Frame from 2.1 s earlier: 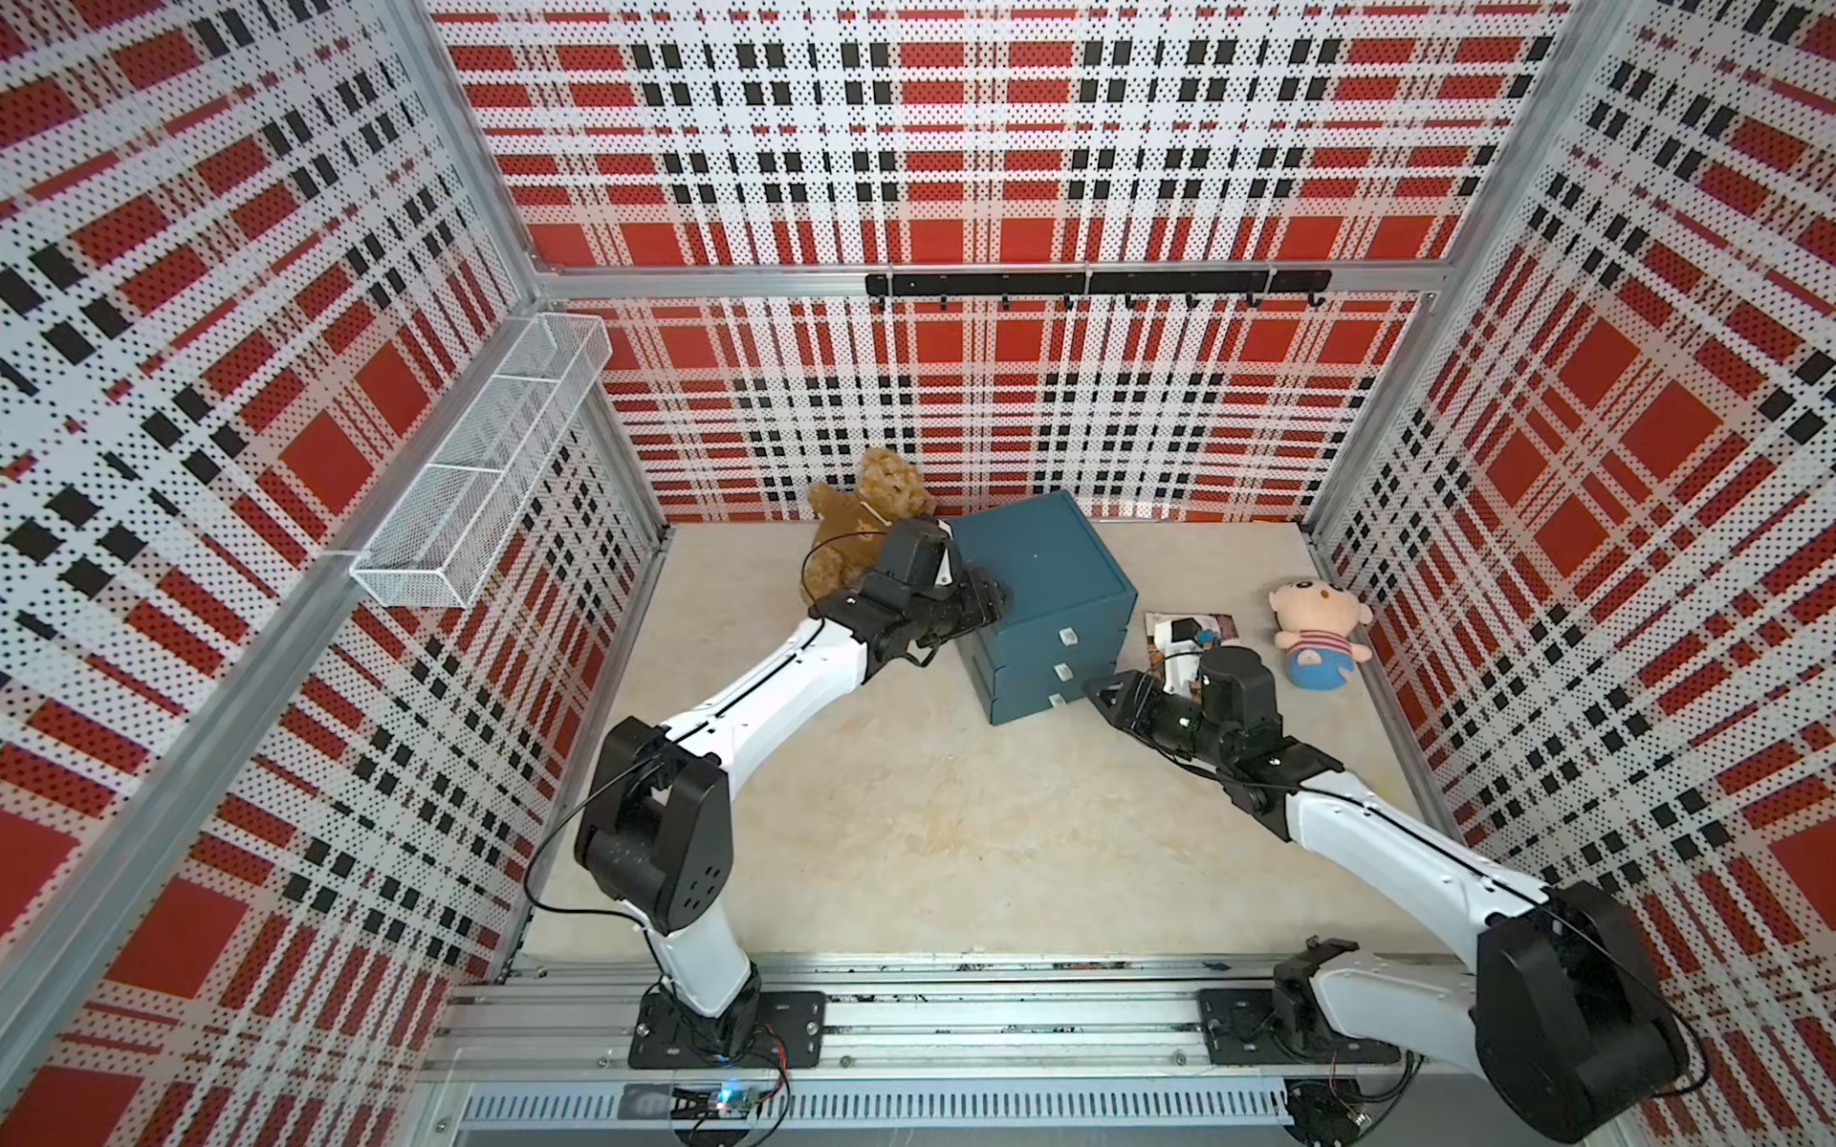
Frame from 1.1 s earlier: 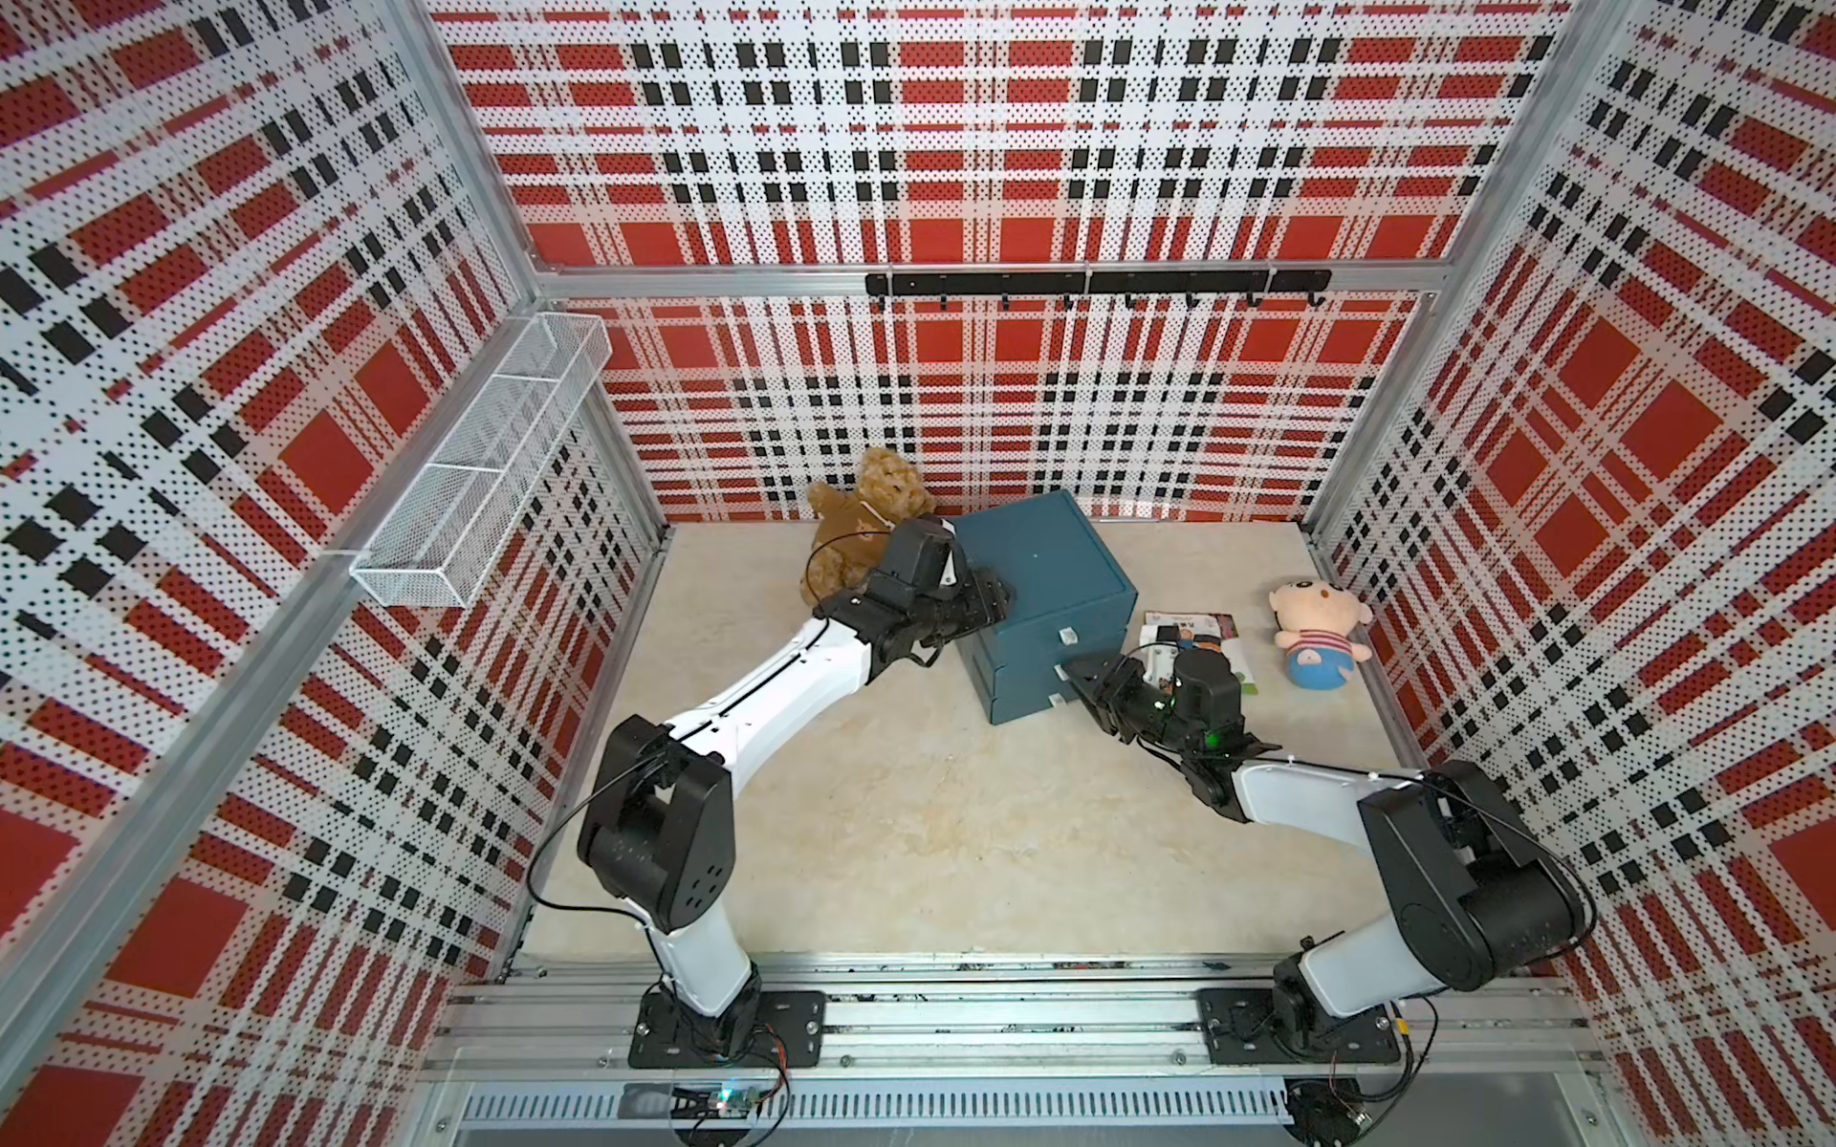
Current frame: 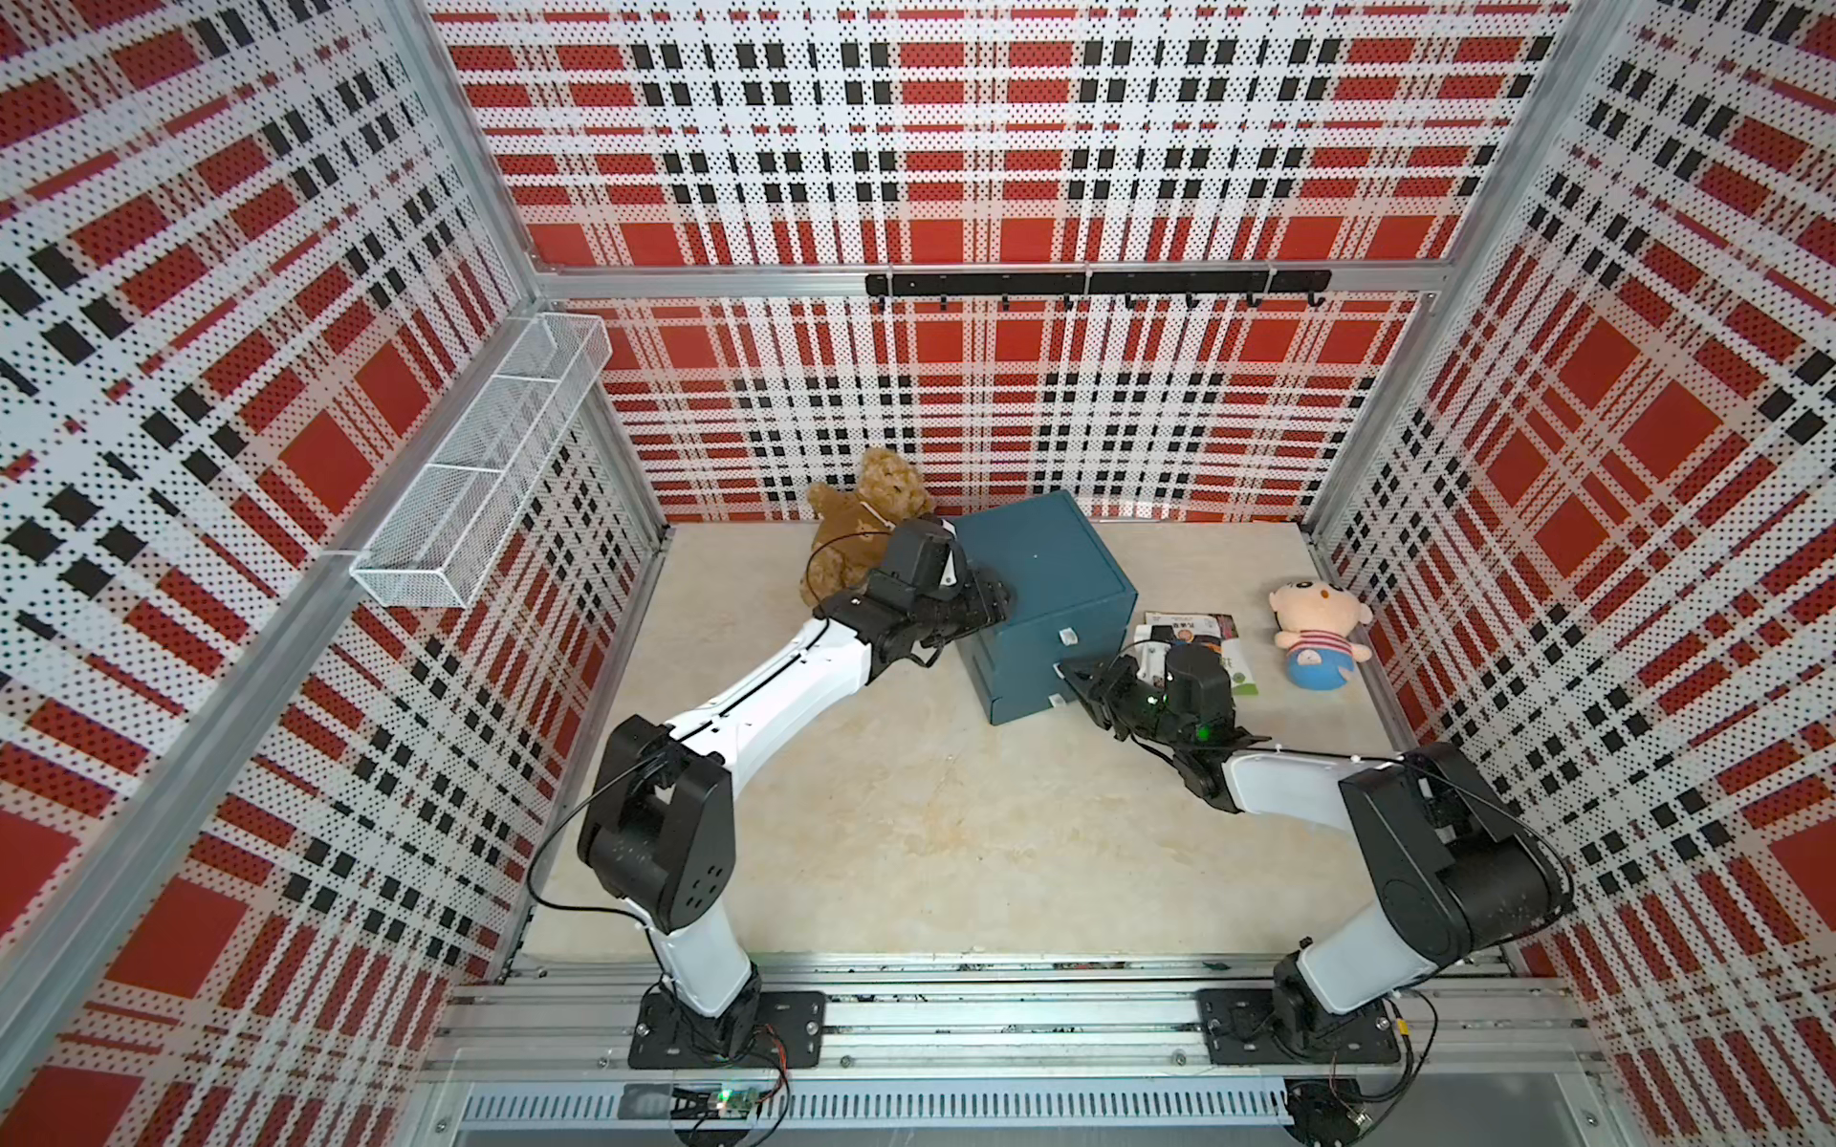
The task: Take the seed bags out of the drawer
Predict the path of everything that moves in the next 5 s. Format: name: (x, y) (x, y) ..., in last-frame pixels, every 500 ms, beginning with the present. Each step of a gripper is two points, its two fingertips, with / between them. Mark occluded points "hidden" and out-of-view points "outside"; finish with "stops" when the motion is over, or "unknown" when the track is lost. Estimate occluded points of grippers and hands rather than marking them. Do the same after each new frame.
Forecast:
teal drawer: (1047, 637) (1047, 637) (1061, 671) (1074, 698) stops
seed bag with orange flowers: hidden hidden (1053, 662) (1065, 690) stops
right gripper: (1070, 662)/(1059, 671) (1070, 665)/(1061, 674) (1090, 711)/(1082, 720) (1106, 747)/(1097, 755) (1109, 751)/(1101, 759) (1126, 714)/(1119, 733) (1133, 677)/(1128, 705) (1090, 677)/(1090, 705) (1070, 680)/(1076, 705) (1061, 677)/(1070, 703) (1086, 690)/(1088, 715)

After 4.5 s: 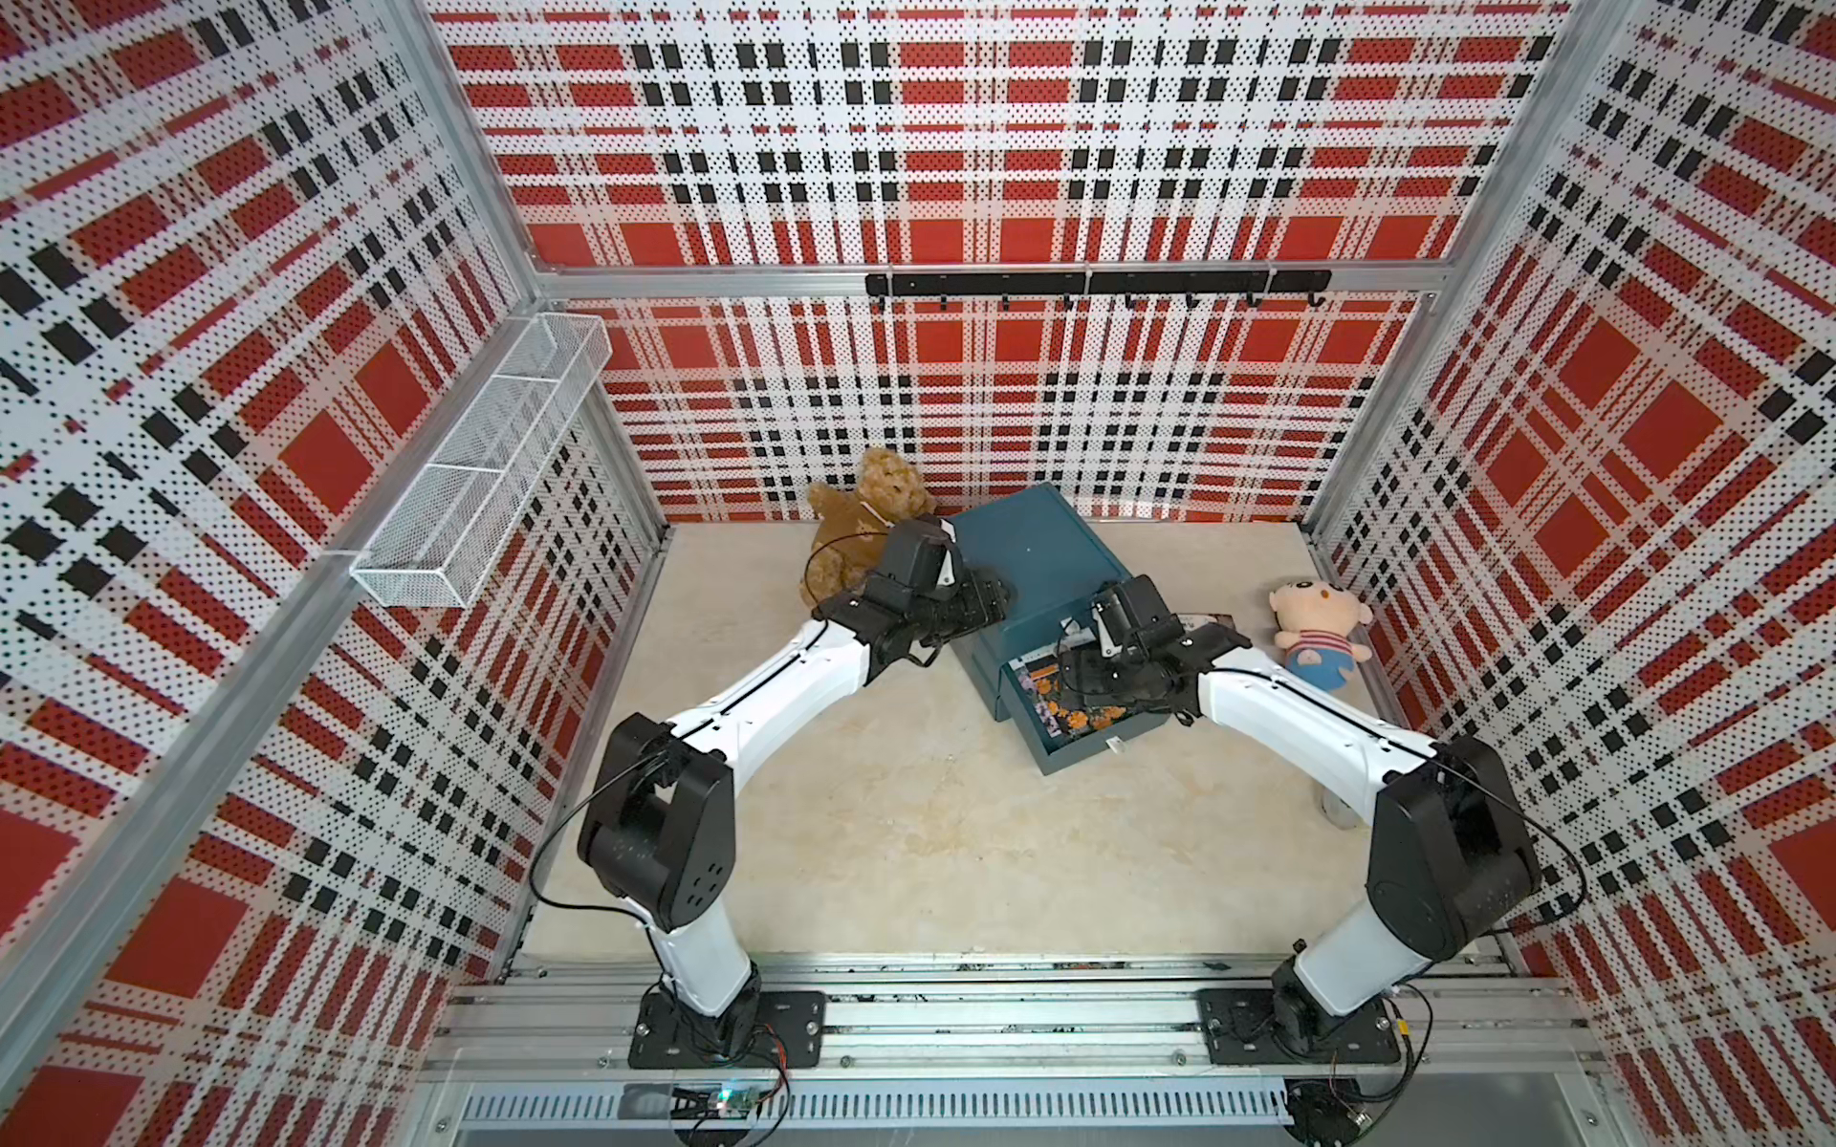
right gripper: (1061, 677)/(1070, 703) (1086, 690)/(1088, 715) (1111, 703)/(1107, 727) (1130, 716)/(1121, 738) (1129, 726)/(1118, 740) (1127, 744)/(1117, 754) (1123, 743)/(1112, 752) (1122, 738)/(1110, 746) (1129, 739)/(1117, 750) (1140, 749)/(1129, 758) (1152, 746)/(1141, 759)

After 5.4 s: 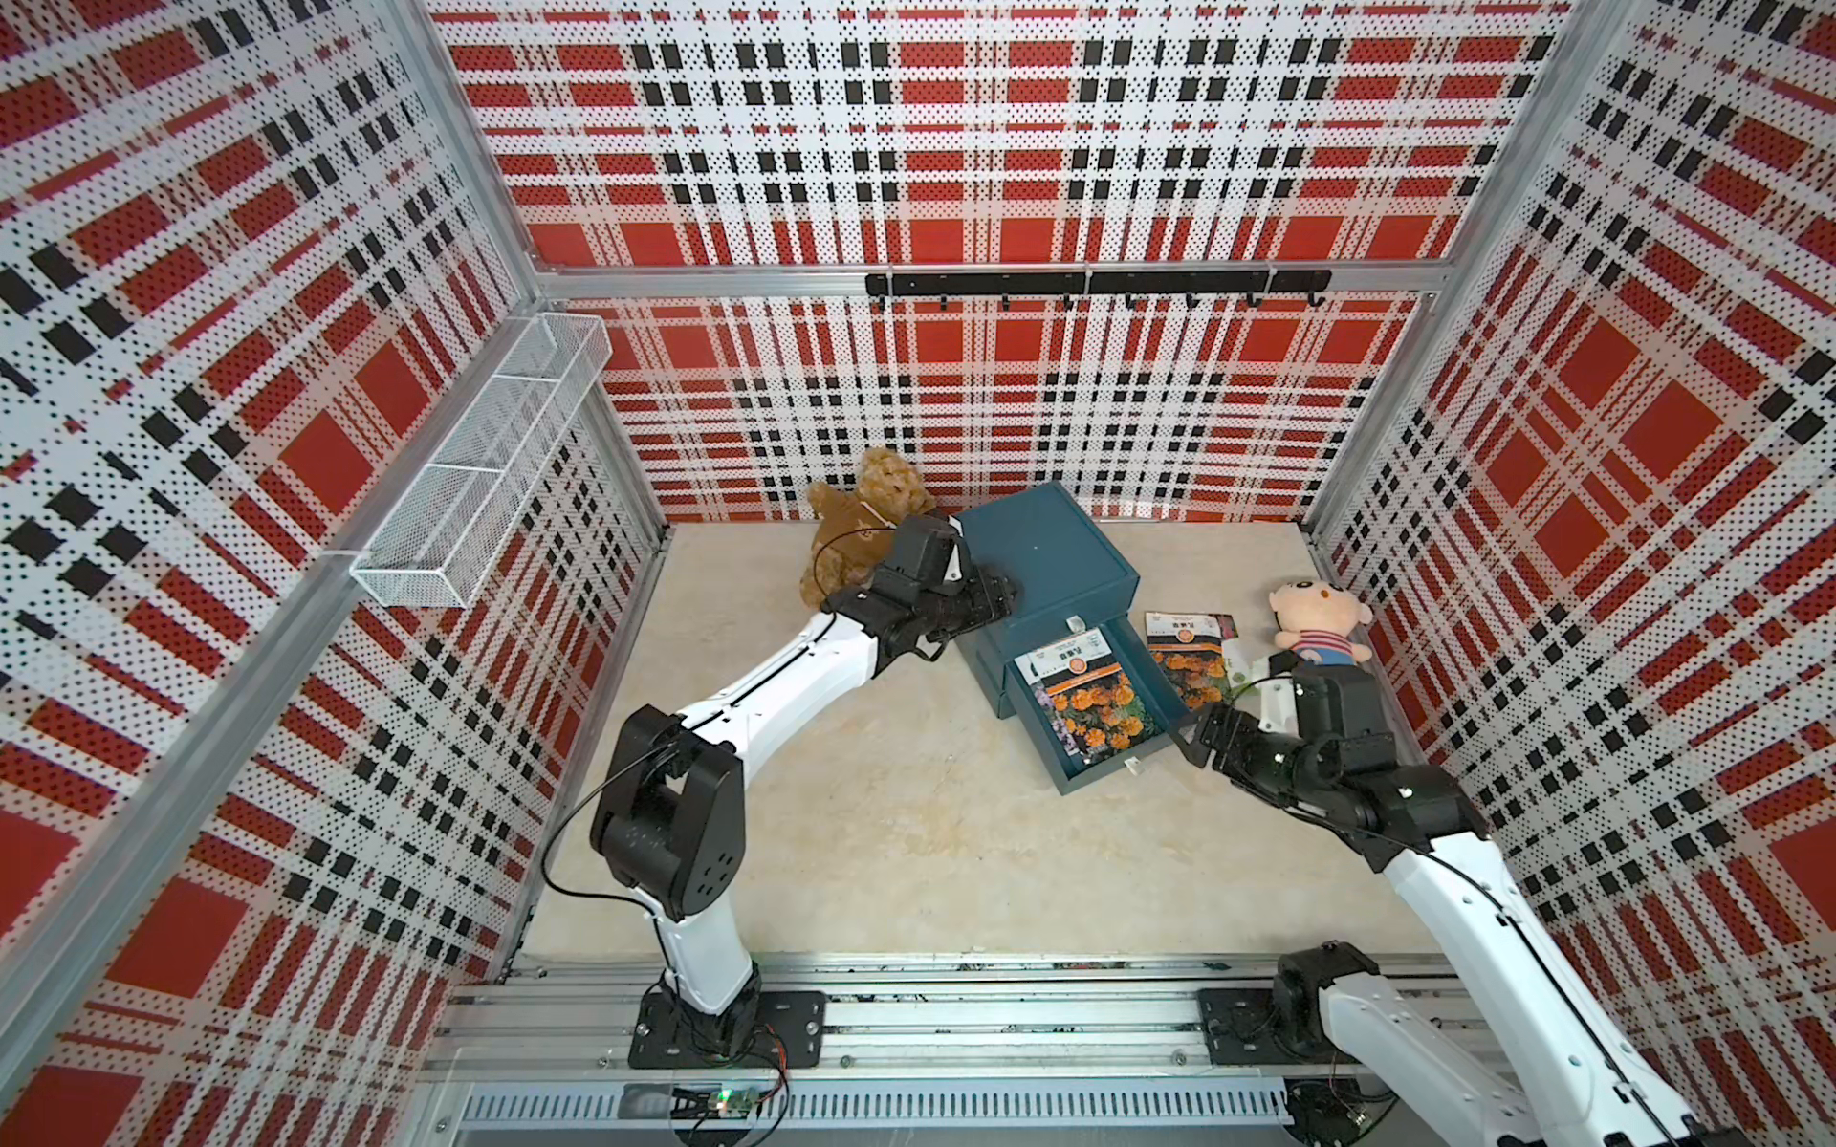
right gripper: (1182, 725)/(1173, 743) (1121, 695)/(1121, 721) (1079, 681)/(1088, 713) (1067, 688)/(1082, 719) (1064, 689)/(1078, 717) (1052, 691)/(1067, 720) (1060, 690)/(1077, 719) stops

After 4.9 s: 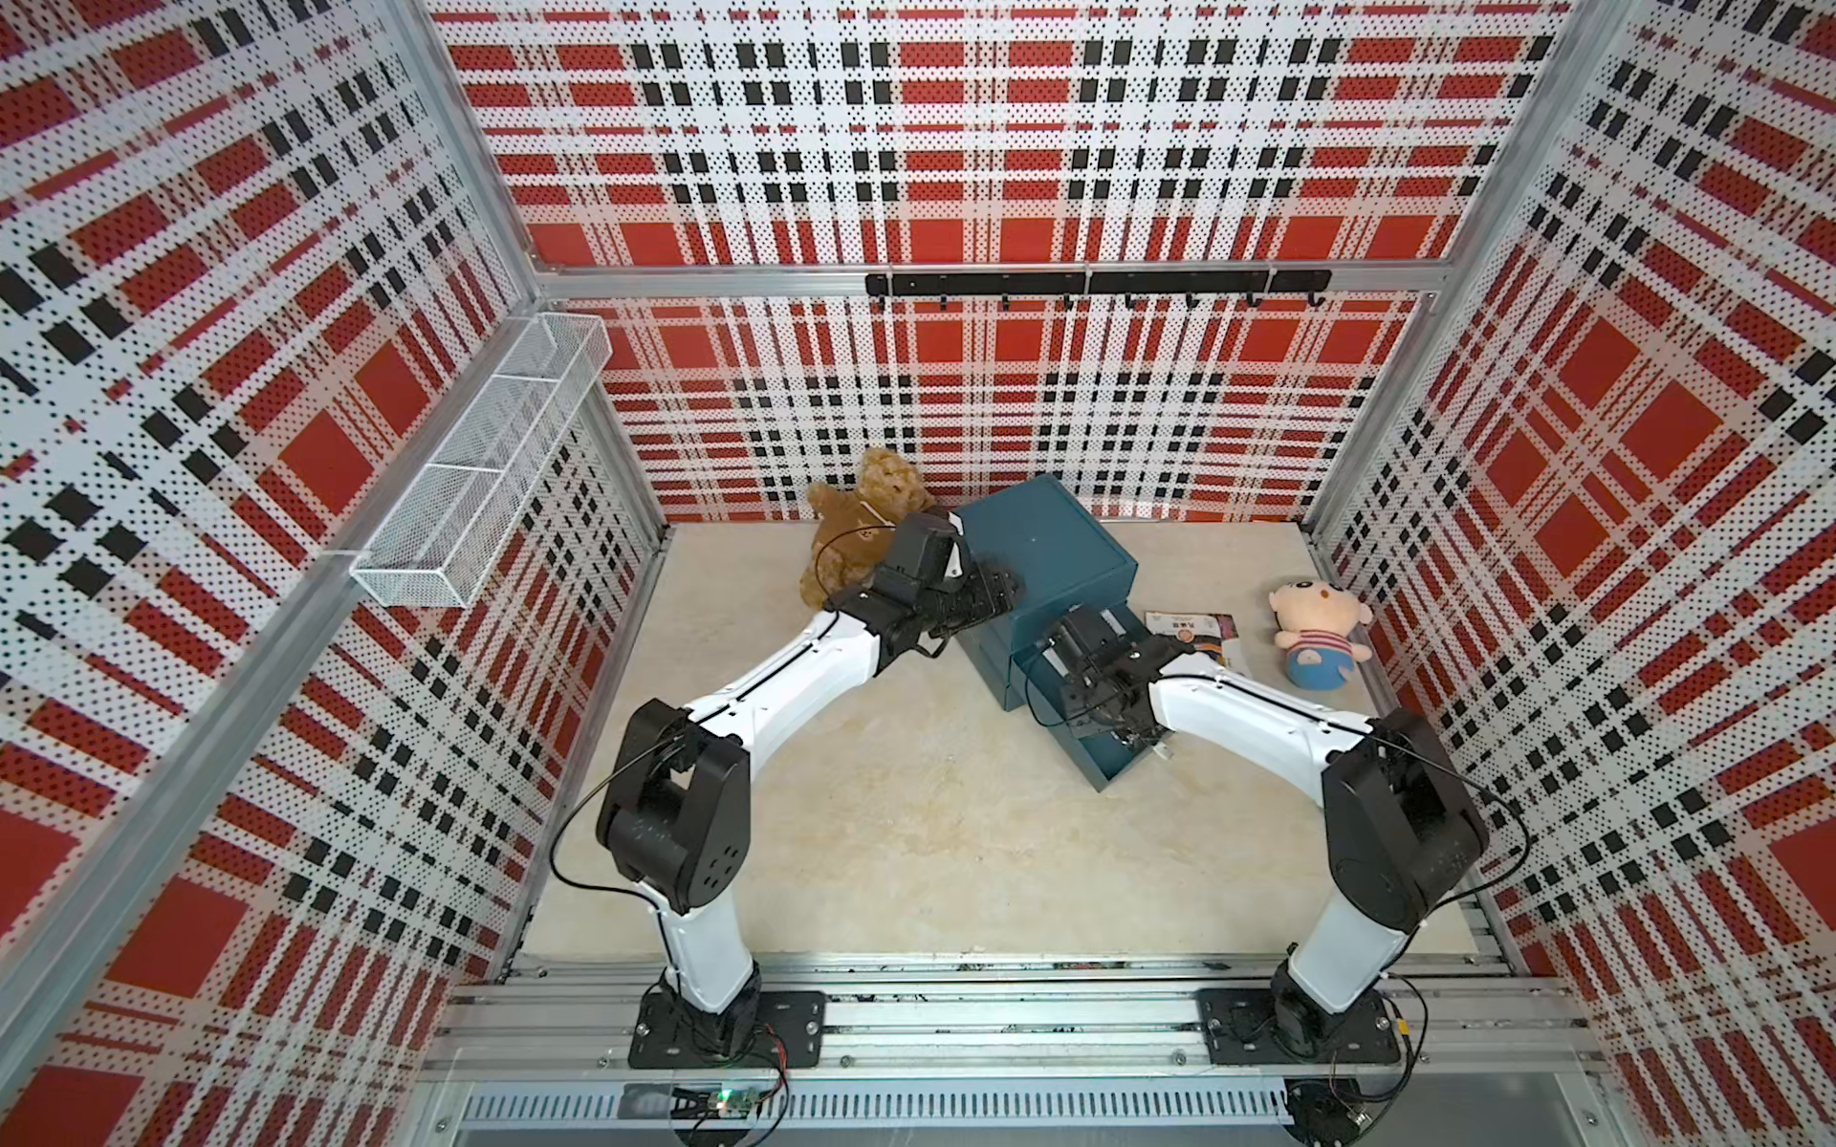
right gripper: (1067, 694)/(1084, 723) (1077, 684)/(1091, 713) (1084, 679)/(1096, 708) (1083, 693)/(1096, 721) (1082, 706)/(1096, 735) (1084, 715)/(1098, 743) (1094, 704)/(1110, 731) (1105, 694)/(1122, 720) (1141, 669)/(1149, 699) (1208, 688)/(1220, 726) (1211, 702)/(1225, 746)

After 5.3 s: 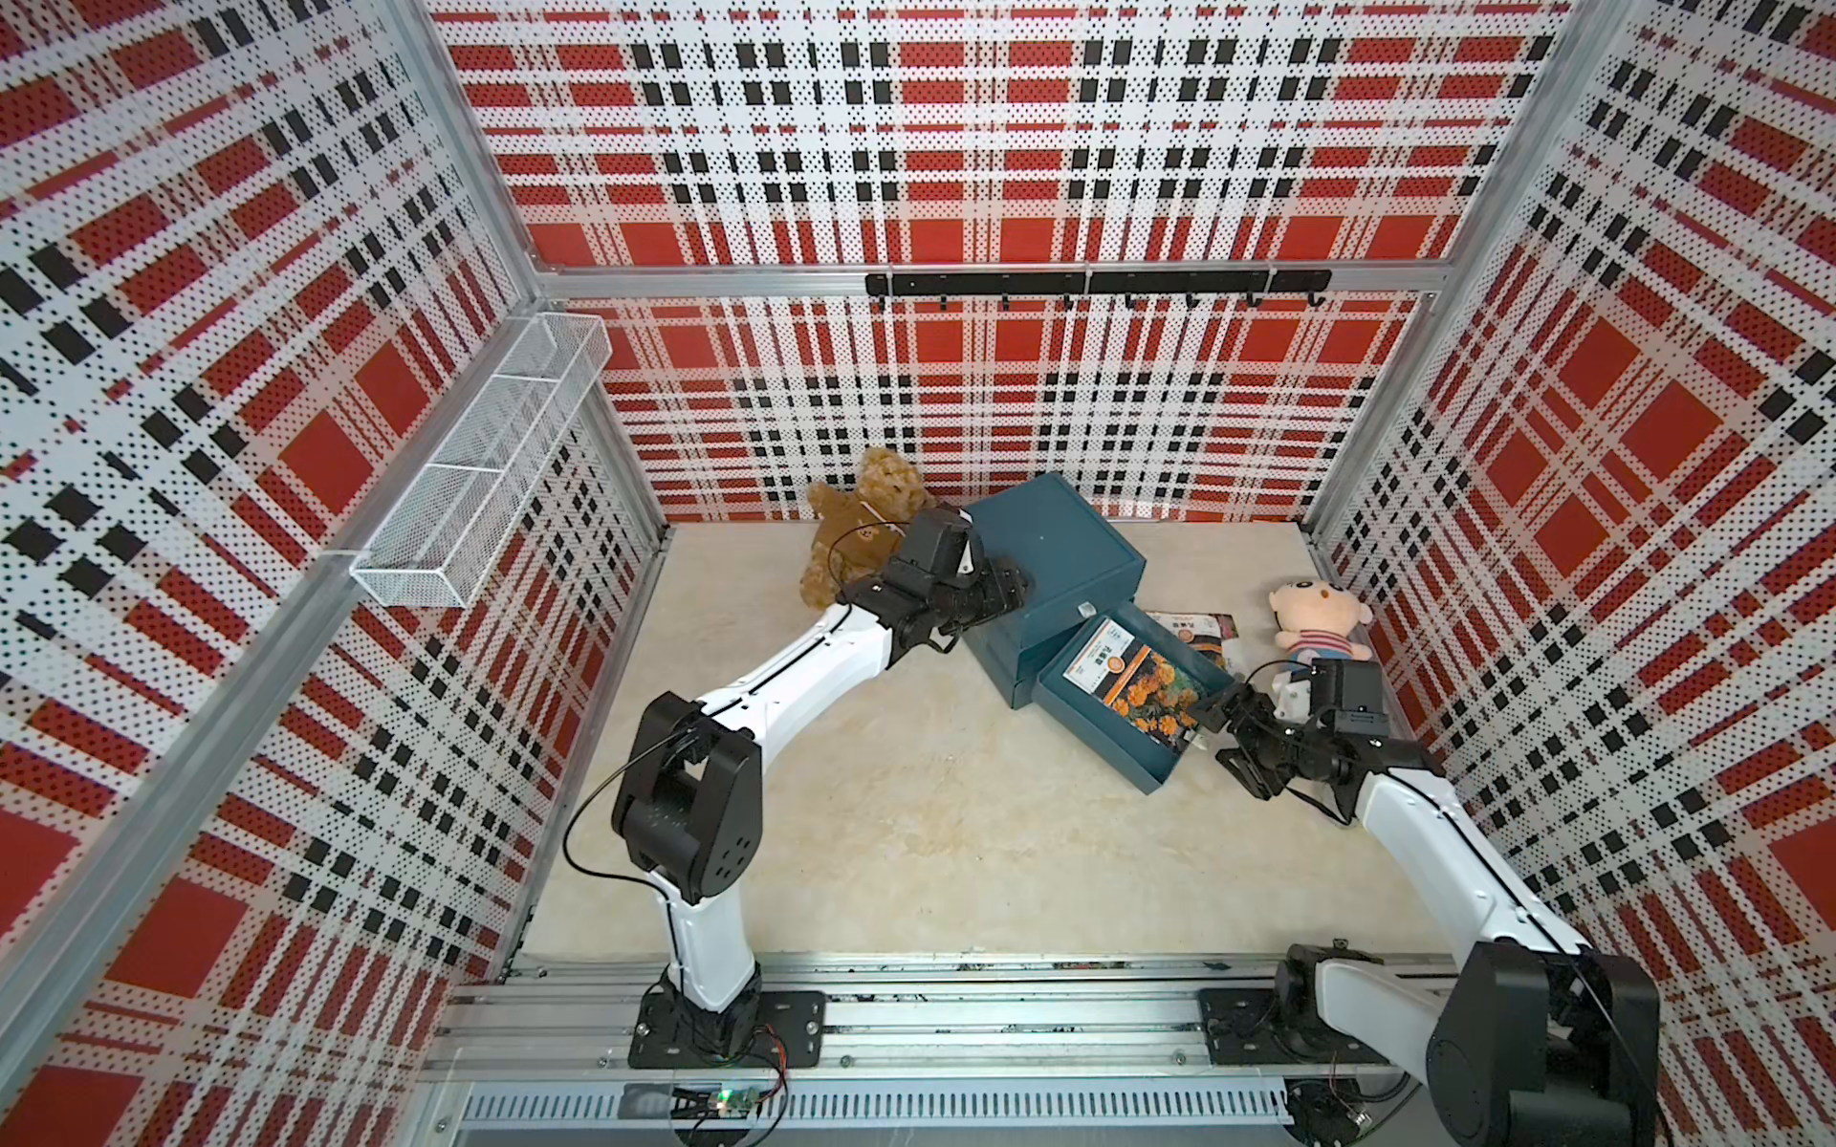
teal drawer: (1130, 694) (1130, 694) (1129, 693) (1119, 689) (1107, 679) (1096, 665) stops
seed bag with orange flowers: (1139, 682) (1139, 682) (1137, 682) (1128, 678) (1115, 671) (1102, 660) stops
right gripper: (1202, 708)/(1216, 754) (1183, 715)/(1191, 762) (1163, 716)/(1178, 759) (1154, 707)/(1171, 750) (1143, 685)/(1160, 725) (1140, 657)/(1154, 695) (1157, 631)/(1168, 670) (1156, 608)/(1164, 640) (1130, 611)/(1136, 642) (1099, 634)/(1107, 668) (1087, 639)/(1099, 674)

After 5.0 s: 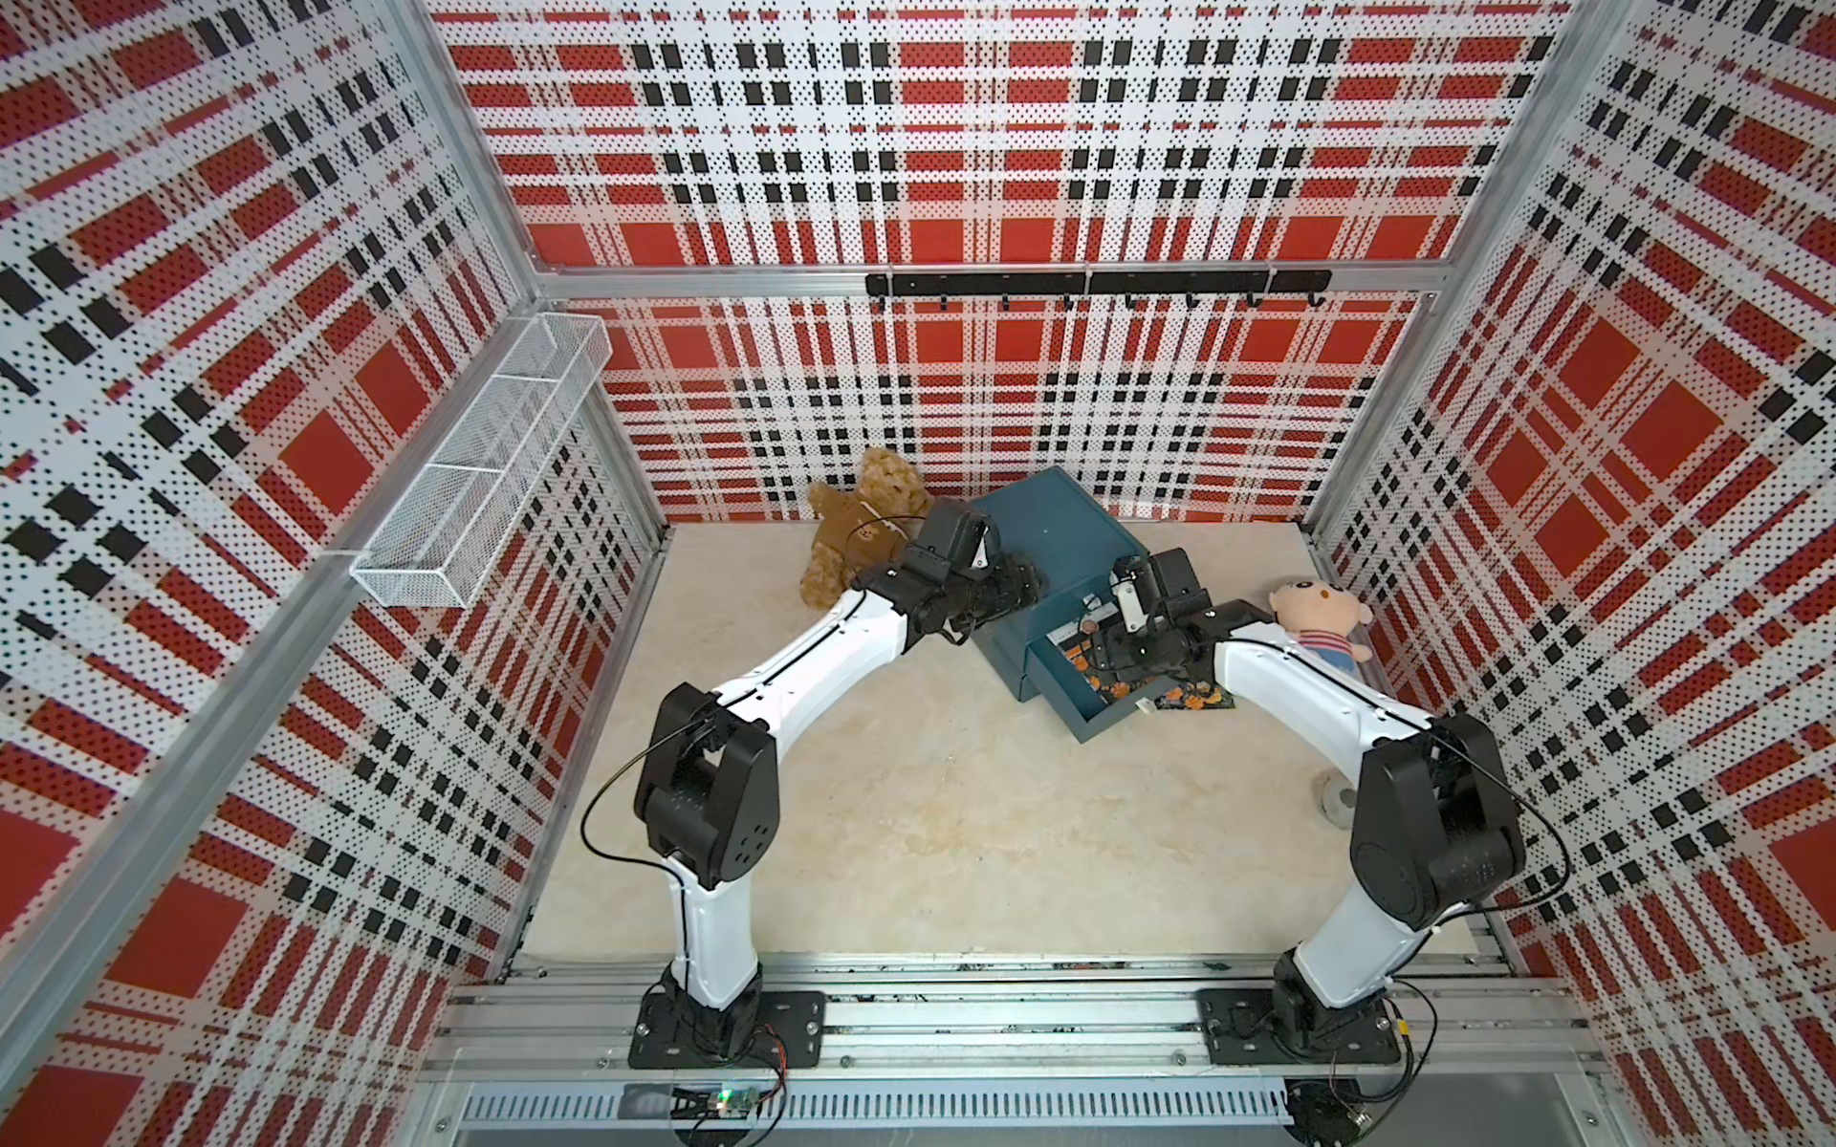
right gripper: (1087, 639)/(1099, 674) (1084, 628)/(1095, 662) (1109, 599)/(1117, 632) (1170, 625)/(1176, 654) (1155, 650)/(1163, 676) (1145, 665)/(1158, 683) (1146, 672)/(1157, 686) (1153, 674)/(1162, 688) (1165, 680)/(1173, 694) (1160, 650)/(1171, 677) (1165, 622)/(1173, 651)

